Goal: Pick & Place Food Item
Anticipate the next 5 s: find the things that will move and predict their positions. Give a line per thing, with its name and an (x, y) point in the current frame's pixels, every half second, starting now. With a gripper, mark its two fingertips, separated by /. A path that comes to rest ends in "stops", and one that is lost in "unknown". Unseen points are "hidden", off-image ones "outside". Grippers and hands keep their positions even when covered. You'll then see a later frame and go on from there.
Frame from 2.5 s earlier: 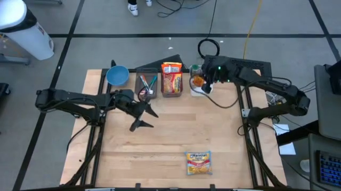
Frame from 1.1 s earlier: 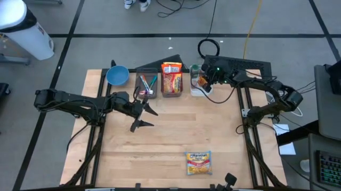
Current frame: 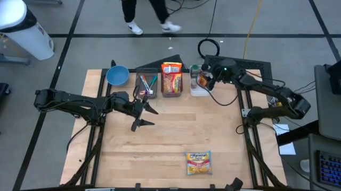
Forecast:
robot's left gripper: (159, 114)/(155, 124) (159, 107)/(158, 117) (151, 106)/(150, 110) (149, 103)/(148, 107) (149, 103)/(148, 107) (149, 103)/(148, 107) (149, 103)/(148, 107) (148, 98)/(148, 101) (147, 93)/(147, 96) (146, 92)/(146, 94) (147, 95)/(147, 98)
robot's right gripper: (202, 76)/(206, 71) (204, 72)/(207, 68) (207, 85)/(208, 84) (207, 92)/(207, 90) stops

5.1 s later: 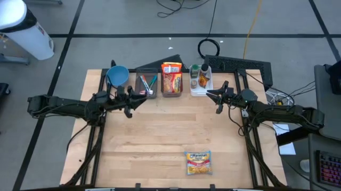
robot's left gripper: (147, 96)/(147, 99) (146, 103)/(145, 107) (146, 100)/(145, 105) (146, 91)/(146, 96) (143, 84)/(144, 89) (146, 83)/(146, 87) (149, 84)/(149, 88) (151, 90)/(150, 94) (150, 101)/(149, 106) (150, 105)/(148, 110) (154, 100)/(152, 106)

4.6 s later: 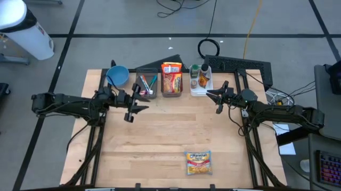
robot's left gripper: (150, 102)/(149, 107) (156, 98)/(153, 106) (158, 91)/(155, 105) (161, 103)/(158, 116) (162, 112)/(158, 125) (161, 121)/(156, 132) (161, 123)/(157, 134) (160, 126)/(157, 138) (164, 130)/(162, 142) stops
robot's right gripper: (206, 93)/(207, 91) (206, 93)/(207, 91) (206, 92)/(207, 90) (206, 94)/(207, 91) (195, 116)/(193, 106) (186, 116)/(186, 106) (198, 130)/(199, 120) (203, 150)/(204, 142) (209, 158)/(211, 152) (208, 158)/(209, 152) (208, 155)/(208, 153)

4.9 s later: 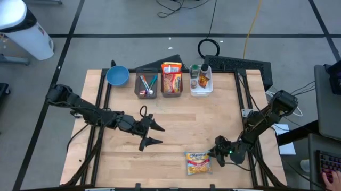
yellow and blue Maruchan ramen packet: (198, 163) (196, 163) (196, 156) (197, 149) (196, 148) (193, 145) (189, 137) (185, 127) (181, 117) (177, 113) (175, 111)
robot's left gripper: (165, 131)/(163, 142) (166, 130)/(163, 142) (167, 120)/(167, 131) (167, 120)/(167, 132) (167, 120)/(167, 132) (167, 120)/(167, 132) (167, 119)/(167, 131) (168, 108)/(170, 119) (173, 94)/(176, 104) (175, 100)/(176, 110) (175, 100)/(177, 111)
robot's right gripper: (208, 155)/(208, 152) (205, 154)/(205, 154) (200, 146)/(200, 146) (204, 145)/(204, 145) (203, 144)/(203, 144) (202, 142)/(202, 142) (194, 137)/(194, 137) (188, 123)/(188, 123) (185, 111)/(185, 111) (177, 108)/(177, 108) (175, 106)/(175, 106)

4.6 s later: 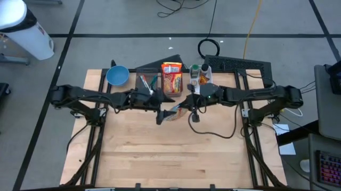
robot's left gripper: (175, 101)/(177, 112) (175, 100)/(177, 111) (174, 98)/(177, 108) (176, 101)/(177, 105) (177, 104)/(177, 105) (177, 105)/(177, 106) (176, 110)/(176, 111) (177, 111)/(177, 112) (177, 111)/(177, 111) (177, 110)/(177, 110) (177, 107)/(177, 109)
robot's right gripper: (177, 107)/(177, 107) (175, 106)/(175, 106) (175, 107)/(175, 107) (175, 107)/(175, 107) (175, 107)/(175, 107) (174, 107)/(174, 106) (184, 108)/(182, 99) (183, 110)/(181, 102) (183, 112)/(181, 107) (182, 110)/(182, 110) (182, 110)/(182, 110)

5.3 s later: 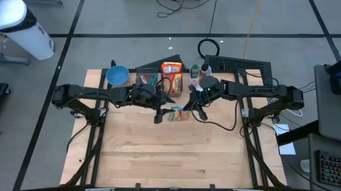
yellow and blue Maruchan ramen packet: (178, 114) (177, 108) (176, 102) (175, 94) (173, 85) (171, 76) (171, 79) (171, 83) stops
robot's left gripper: (176, 102)/(176, 110) (163, 92)/(164, 104) (149, 89)/(150, 100) (147, 92)/(147, 103) stops
robot's right gripper: (182, 110)/(182, 110) (182, 108)/(182, 108) (182, 104)/(182, 104) (177, 94)/(177, 94) (169, 83)/(169, 83) (170, 73)/(170, 73) (172, 73)/(172, 73) (174, 79)/(174, 79) (174, 86)/(174, 86) (171, 84)/(171, 82) (173, 76)/(173, 69)

